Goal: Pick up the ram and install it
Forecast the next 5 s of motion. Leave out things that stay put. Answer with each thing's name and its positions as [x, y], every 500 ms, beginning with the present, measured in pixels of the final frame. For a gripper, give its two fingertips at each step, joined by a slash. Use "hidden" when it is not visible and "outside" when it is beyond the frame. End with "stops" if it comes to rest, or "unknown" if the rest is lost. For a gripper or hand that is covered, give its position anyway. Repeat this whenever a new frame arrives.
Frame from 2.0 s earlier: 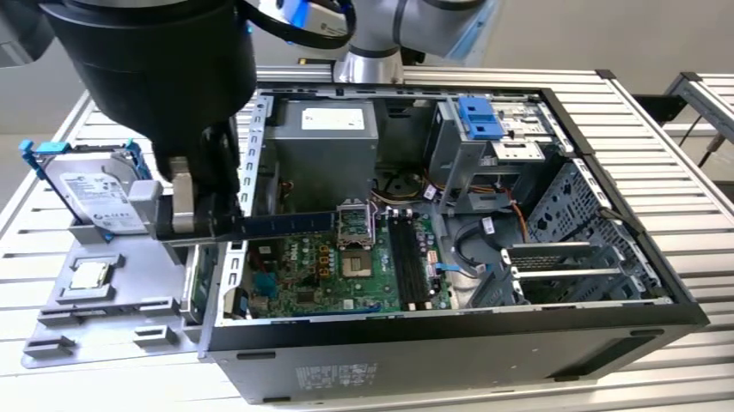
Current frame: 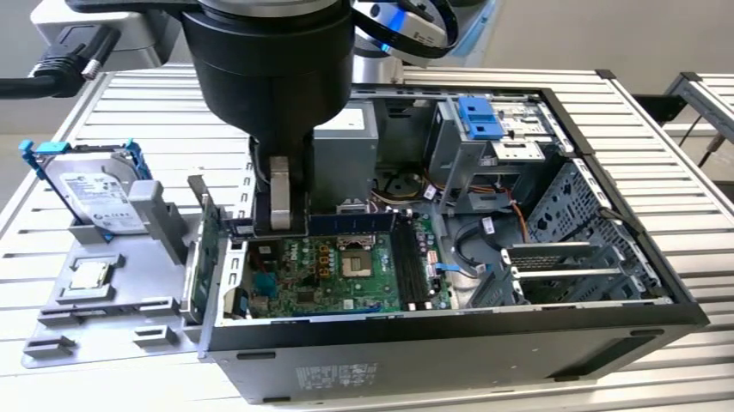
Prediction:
blue RAM stick: [310, 225] [322, 224] [339, 221] [357, 216] [360, 215] [363, 214] [366, 213] stops
gripper: [292, 236]/[292, 236] [299, 234]/[299, 234] [321, 230]/[321, 230] [338, 226]/[338, 226] [347, 224]/[347, 224] [348, 224]/[348, 224] [348, 223]/[348, 223] stops

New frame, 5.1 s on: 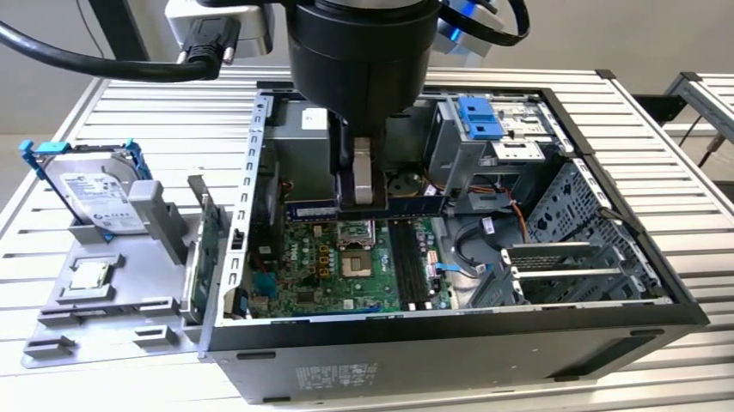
blue RAM stick: [364, 207] [363, 201] [362, 195] [362, 189] [361, 178] [360, 164] [359, 150] [358, 136] [369, 137] [384, 141] [395, 143]
gripper: [348, 217]/[348, 217] [348, 216]/[348, 216] [347, 213]/[347, 213] [346, 201]/[346, 201] [344, 183]/[344, 183] [343, 165]/[343, 165] [341, 150]/[341, 150] [342, 143]/[342, 143] [355, 144]/[355, 144] [370, 147]/[370, 147] [379, 150]/[379, 150]

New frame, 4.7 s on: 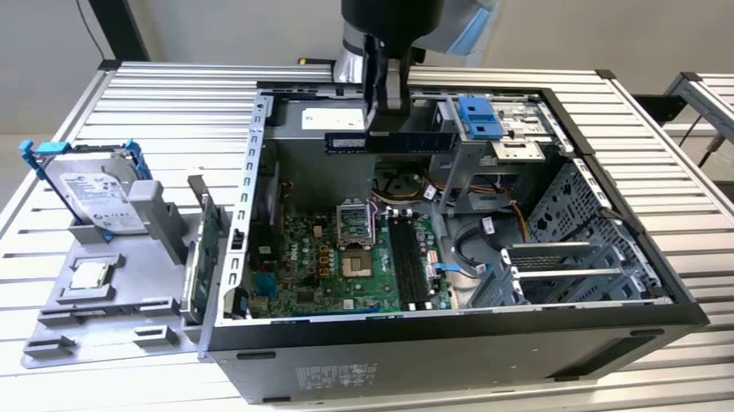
blue RAM stick: [390, 142] [399, 144] [406, 145] [411, 145] [410, 144] [409, 142] stops
gripper: [374, 148]/[374, 148] [382, 150]/[382, 150] [390, 152]/[390, 152] [394, 151]/[394, 151] [393, 148]/[393, 148] [393, 147]/[393, 147] [392, 142]/[392, 142] stops

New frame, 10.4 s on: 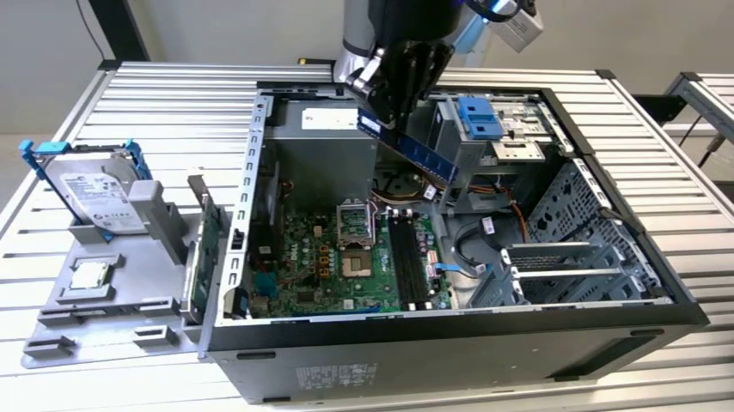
blue RAM stick: [407, 147] [406, 149] [405, 151] [404, 153] [403, 155] [401, 157] [399, 159] [396, 161] [393, 163] [396, 162] [403, 163]

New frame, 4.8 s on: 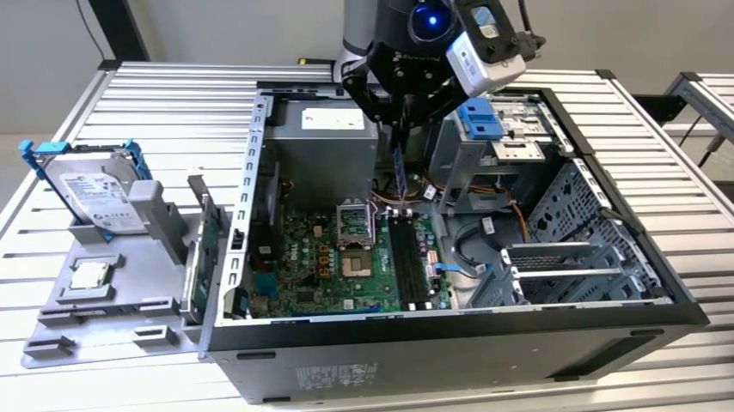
blue RAM stick: [398, 161] [410, 166] [420, 172] [427, 183] [428, 192] [430, 200] [431, 207] [431, 211] [430, 216] [429, 221] [428, 226]
gripper: [392, 150]/[392, 150] [405, 151]/[405, 151] [417, 155]/[417, 155] [422, 165]/[422, 165] [424, 174]/[424, 174] [425, 181]/[425, 181] [426, 187]/[426, 187] [427, 192]/[427, 192] [426, 198]/[426, 198] [425, 202]/[425, 202] [424, 207]/[424, 207]

